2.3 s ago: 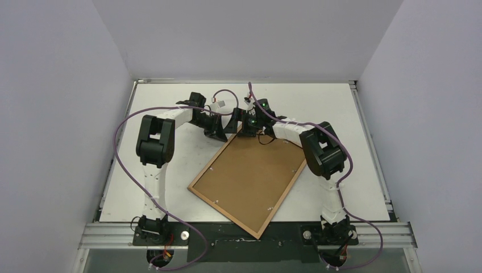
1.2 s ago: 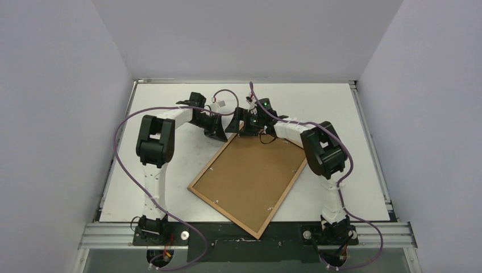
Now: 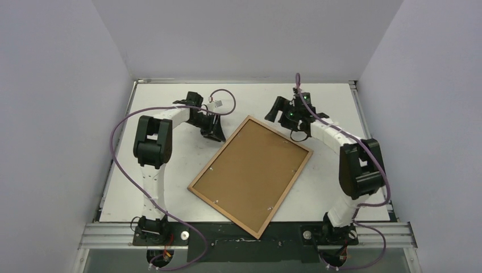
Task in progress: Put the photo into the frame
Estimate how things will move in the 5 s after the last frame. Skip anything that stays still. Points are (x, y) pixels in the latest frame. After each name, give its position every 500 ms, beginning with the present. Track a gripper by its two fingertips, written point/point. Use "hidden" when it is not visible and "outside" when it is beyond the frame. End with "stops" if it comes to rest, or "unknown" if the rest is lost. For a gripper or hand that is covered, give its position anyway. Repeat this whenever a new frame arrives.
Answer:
robot's left gripper: (222, 140)/(225, 140) (224, 137)/(228, 137) (225, 141)/(227, 141) (225, 141)/(227, 141) (226, 141)/(227, 141) (226, 141)/(227, 141) (226, 141)/(227, 141) (226, 132)/(230, 132) (230, 133)/(234, 133) stops
robot's right gripper: (265, 119)/(281, 125) (274, 141)/(290, 149) (272, 137)/(288, 146) (271, 134)/(287, 142) (270, 133)/(286, 141) (266, 130)/(283, 138) (261, 125)/(277, 131) (270, 139)/(287, 146) (270, 137)/(287, 144) stops

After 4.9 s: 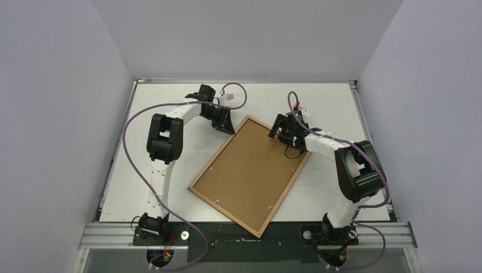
robot's left gripper: (233, 133)/(235, 133) (233, 133)/(235, 133) (233, 133)/(235, 133) (234, 132)/(235, 132) (234, 132)/(235, 132) (234, 132)/(235, 132) (234, 132)/(235, 132) (234, 132)/(235, 132) (215, 127)/(223, 129) (185, 168)/(192, 178) (187, 164)/(192, 177)
robot's right gripper: (270, 135)/(287, 142) (268, 131)/(285, 138) (270, 131)/(286, 138) (270, 133)/(287, 141) (270, 131)/(287, 138) (271, 132)/(287, 140) (271, 135)/(288, 142) (270, 132)/(286, 139) (268, 116)/(286, 121) (277, 127)/(294, 133) (278, 133)/(297, 137)

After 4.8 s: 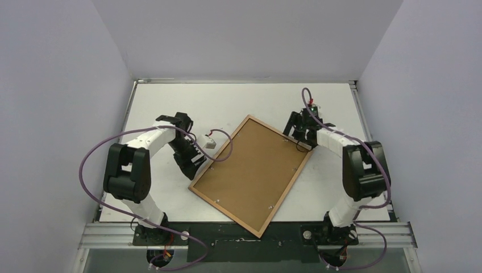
picture frame with beach photo: (252, 173) (252, 173) (252, 173) (252, 172) (250, 167) (242, 157) (228, 149) (228, 149) (229, 148) (228, 143) (221, 126)
robot's left gripper: (186, 168)/(193, 179) (192, 167)/(192, 184) (202, 193)/(196, 204) (204, 192)/(201, 197) (201, 188)/(200, 191) (190, 179)/(189, 183) (184, 178)/(183, 181) (184, 177)/(183, 181) (184, 177)/(183, 181) (183, 165)/(182, 174) (152, 87)/(168, 108)
robot's right gripper: (285, 133)/(302, 141) (276, 139)/(296, 142) (278, 146)/(298, 149) (276, 144)/(297, 147) (265, 150)/(285, 145) (248, 186)/(261, 166) (245, 215)/(250, 189) (246, 205)/(249, 185) (242, 194)/(243, 179) (241, 185)/(241, 181) (225, 171)/(227, 166)

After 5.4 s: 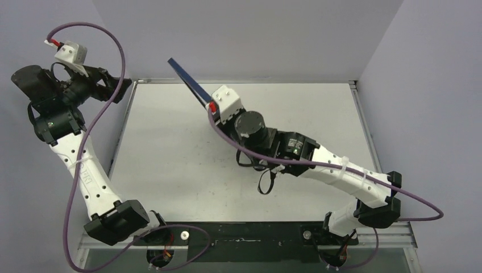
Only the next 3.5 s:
picture frame with beach photo: (215, 112) (232, 97) (239, 125) (242, 147) stops
robot's left gripper: (108, 70)/(131, 79) (133, 86)/(151, 94) (161, 121)/(176, 127) (169, 132)/(183, 138) (168, 134)/(184, 138) (169, 153)/(187, 153) (163, 139)/(183, 141) (160, 138)/(181, 137)
robot's right gripper: (221, 116)/(226, 112) (252, 81)/(257, 81) (280, 130)/(285, 132) (288, 156)/(301, 160) (292, 147)/(310, 153) (324, 137)/(343, 148) (329, 142)/(347, 152) (318, 141)/(338, 147)

